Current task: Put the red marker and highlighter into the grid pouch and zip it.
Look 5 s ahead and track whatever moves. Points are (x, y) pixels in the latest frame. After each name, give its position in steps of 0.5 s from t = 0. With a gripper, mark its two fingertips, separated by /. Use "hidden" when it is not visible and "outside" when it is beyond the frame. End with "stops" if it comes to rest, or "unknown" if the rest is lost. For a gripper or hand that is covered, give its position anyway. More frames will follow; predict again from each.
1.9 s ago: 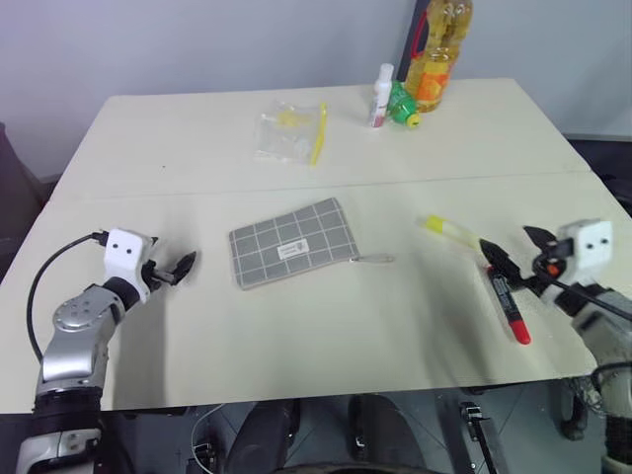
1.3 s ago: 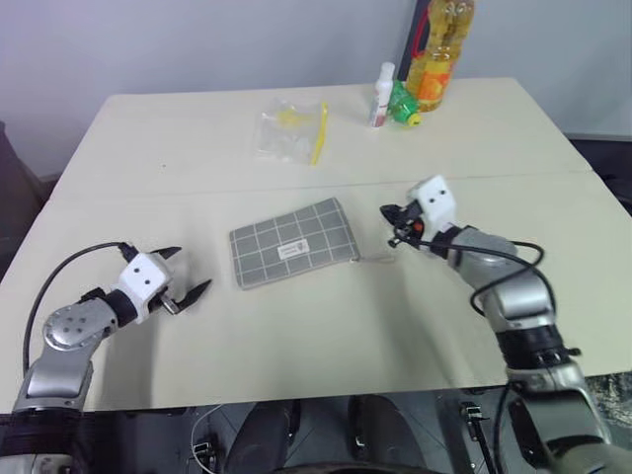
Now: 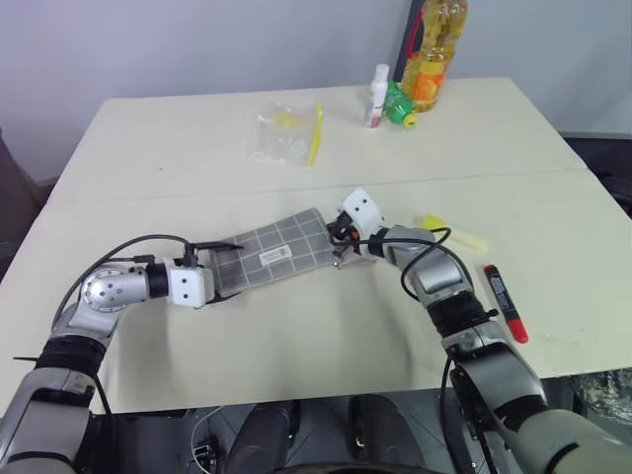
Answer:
grey grid pouch: (274, 253) (276, 242) (328, 214) (336, 217) (345, 219) (369, 222) (371, 207) (356, 201) (354, 200) (355, 200) (359, 206)
yellow highlighter: (458, 234) (458, 234) (458, 234) hidden (458, 234) (458, 234) (458, 234) (458, 234) (448, 226) (431, 212) (419, 219)
left gripper: (241, 292)/(244, 247) (249, 276)/(255, 266) (298, 233)/(288, 227) (308, 236)/(298, 230) (314, 236)/(305, 231) (331, 241)/(327, 233) (336, 228)/(327, 223) (325, 224)/(317, 219) (324, 223)/(316, 218) (326, 223)/(317, 218) (328, 227)/(320, 222)
right gripper: (326, 226)/(333, 222) (346, 211)/(354, 207) (380, 221)/(413, 197) (374, 221)/(397, 207) (369, 226)/(378, 222) (332, 249)/(339, 243) (348, 272)/(363, 240) (431, 248)/(455, 233) (442, 237)/(463, 225) (431, 227)/(448, 214) (422, 234)/(437, 221)

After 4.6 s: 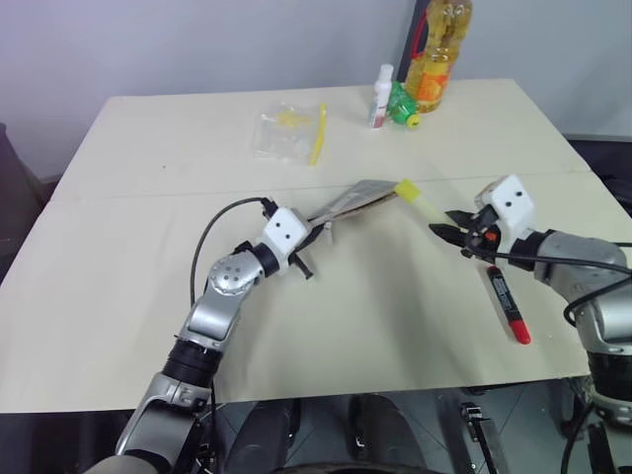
grey grid pouch: (355, 200) (361, 207) (369, 223) (381, 239) (393, 217) (398, 214) (396, 214) (393, 213) (402, 223) (408, 230) (406, 222)
yellow highlighter: (428, 209) (417, 221) (403, 235) (389, 241) (394, 215) (398, 212) (396, 211) (394, 210) hidden hidden hidden
red and black marker: (510, 305) (510, 305) (510, 305) (511, 306) (516, 309) (510, 302) (468, 274) (427, 246) (434, 244) (411, 245) hidden
left gripper: (326, 223)/(317, 218) (328, 228)/(320, 223) (335, 242)/(331, 235) (348, 257)/(348, 249) (359, 238)/(353, 232) (364, 233)/(357, 228) (360, 232)/(354, 226) (355, 231)/(350, 224) (363, 243)/(361, 235) (371, 251)/(370, 243) (370, 241)/(367, 235)
right gripper: (429, 225)/(444, 211) (420, 237)/(435, 223) (408, 255)/(419, 234) (410, 281)/(423, 250) (486, 298)/(522, 282) (510, 324)/(524, 321) (474, 294)/(486, 287) (437, 265)/(448, 254) (442, 255)/(447, 245) (419, 254)/(424, 234) (394, 249)/(402, 228)

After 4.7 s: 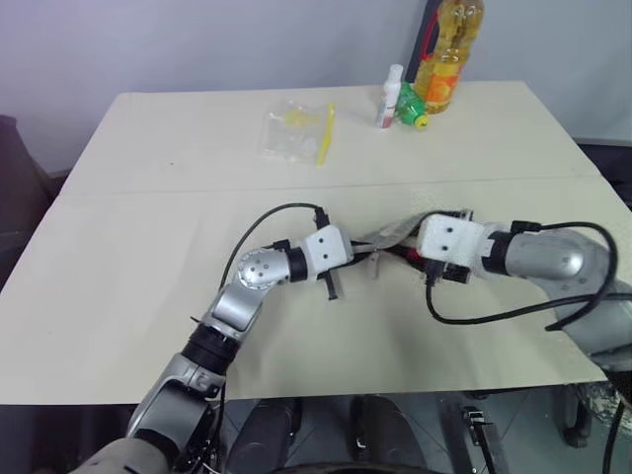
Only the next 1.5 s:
grey grid pouch: (409, 231) (403, 216) (398, 201) (394, 196)
red and black marker: (393, 248) hidden hidden (384, 202)
left gripper: (372, 252)/(371, 244) (368, 235)/(364, 228) (364, 217)/(356, 213) (362, 210)/(353, 206)
right gripper: (403, 258)/(411, 231) (388, 243)/(396, 226) (373, 228)/(380, 221) (380, 217)/(387, 214)

